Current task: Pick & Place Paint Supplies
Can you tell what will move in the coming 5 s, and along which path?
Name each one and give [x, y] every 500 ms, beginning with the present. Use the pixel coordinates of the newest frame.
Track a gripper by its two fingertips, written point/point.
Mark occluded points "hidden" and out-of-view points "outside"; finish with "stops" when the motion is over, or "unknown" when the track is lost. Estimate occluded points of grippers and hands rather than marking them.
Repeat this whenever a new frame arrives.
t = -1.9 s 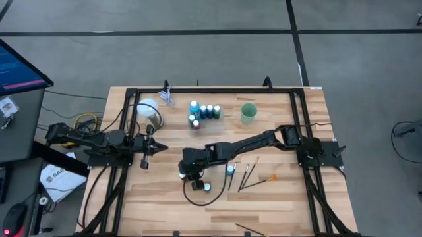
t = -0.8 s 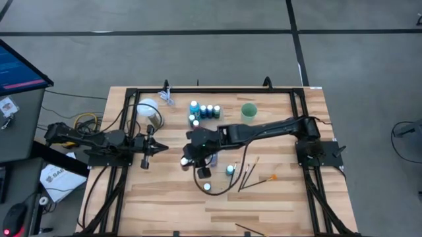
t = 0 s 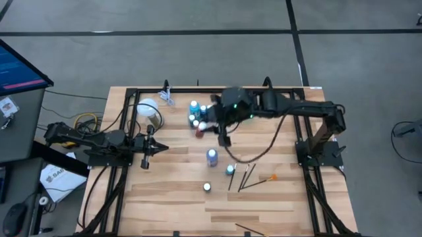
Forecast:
red paint bottle: [200, 130] [210, 105] [208, 111] [205, 116] [202, 121] stops
robot's right gripper: [201, 128]/[200, 123] [209, 103]/[209, 98] [206, 108]/[207, 104] [201, 116]/[202, 112] [200, 119]/[201, 115] [200, 120]/[201, 116] [199, 120]/[200, 116] [199, 122]/[201, 115] [201, 123]/[203, 114] [229, 138]/[229, 129] [218, 158]/[217, 147]

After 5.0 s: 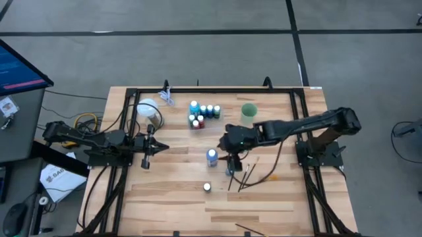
large lavender paint bottle: [212, 158] [211, 157] [211, 157] [212, 153] [214, 123] [215, 112] [214, 109] [212, 112] [211, 113] stops
robot's right gripper: [218, 158]/[217, 147] [210, 157]/[209, 146] [209, 155]/[209, 148] [209, 152]/[209, 147] [214, 124]/[215, 119] [214, 102]/[216, 98] [214, 102]/[216, 98] [210, 108]/[211, 103] [205, 112]/[206, 108] stops

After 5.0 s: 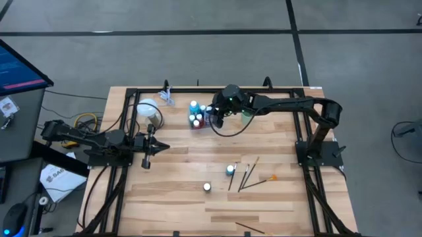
teal paint bottle: [229, 170] [229, 170] [229, 170] [229, 170] [229, 170] [229, 170] [229, 170] [229, 170] [229, 170] [229, 170] [227, 161]
robot's right gripper: [206, 110]/[208, 106] [204, 111]/[206, 107] [203, 112]/[206, 105] [203, 111]/[206, 103] [206, 110]/[209, 102] [229, 123]/[232, 114] [231, 158]/[232, 148] [228, 171]/[227, 161] [228, 172]/[228, 162] [228, 171]/[228, 163] [226, 164]/[225, 159]

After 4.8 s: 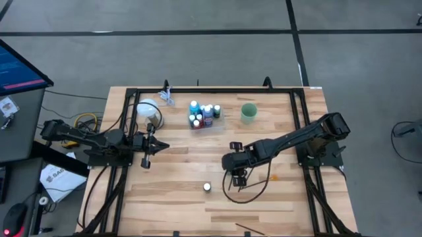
teal paint bottle: [229, 170] [224, 151] [218, 132] [218, 118] [218, 113] [218, 113] [217, 116] stops
robot's right gripper: [228, 169]/[228, 164] [219, 153]/[219, 148] [216, 132]/[216, 128] [218, 114]/[218, 109] [218, 111]/[219, 107] [219, 112]/[220, 108] [216, 114]/[218, 110] [215, 114]/[217, 109] [214, 110]/[217, 103] [215, 156]/[213, 146] [206, 194]/[202, 182]

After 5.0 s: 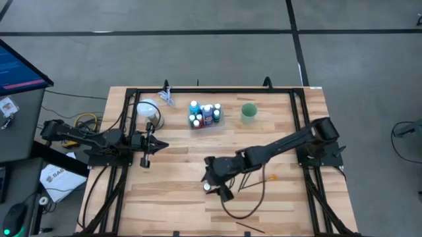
black paint bottle: [207, 188] [207, 187] [207, 185] [205, 175] [209, 154] [218, 125] [219, 120] stops
robot's right gripper: [206, 194]/[202, 182] [206, 195]/[202, 184] [206, 189]/[204, 181] [204, 183]/[203, 178] [214, 134]/[214, 129] [220, 118]/[221, 114] [218, 122]/[220, 119] [220, 123]/[223, 114] [250, 139]/[251, 129] [272, 167]/[271, 157] [271, 180]/[270, 169]

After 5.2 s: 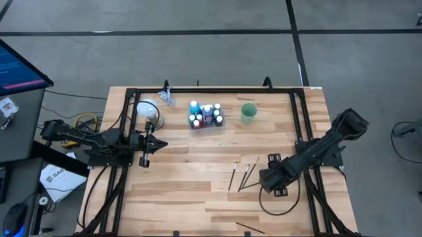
orange fan paintbrush: [259, 182] [259, 181] [257, 176] hidden [260, 109] [261, 100] [263, 99] [264, 99] [260, 102] [252, 105] [253, 107]
short black paintbrush: [232, 176] [231, 175] [224, 166] [218, 146] [214, 139] stops
black paintbrush with silver ferrule: [243, 178] [242, 176] [237, 167] stops
robot's right gripper: [273, 182]/[271, 171] [274, 179]/[273, 174] [277, 174]/[277, 174] [278, 152]/[278, 152] [273, 108]/[273, 108] [278, 97]/[278, 97] [280, 91]/[280, 91] [276, 89]/[276, 89] [272, 91]/[272, 91] [268, 91]/[268, 91] [273, 95]/[269, 90]

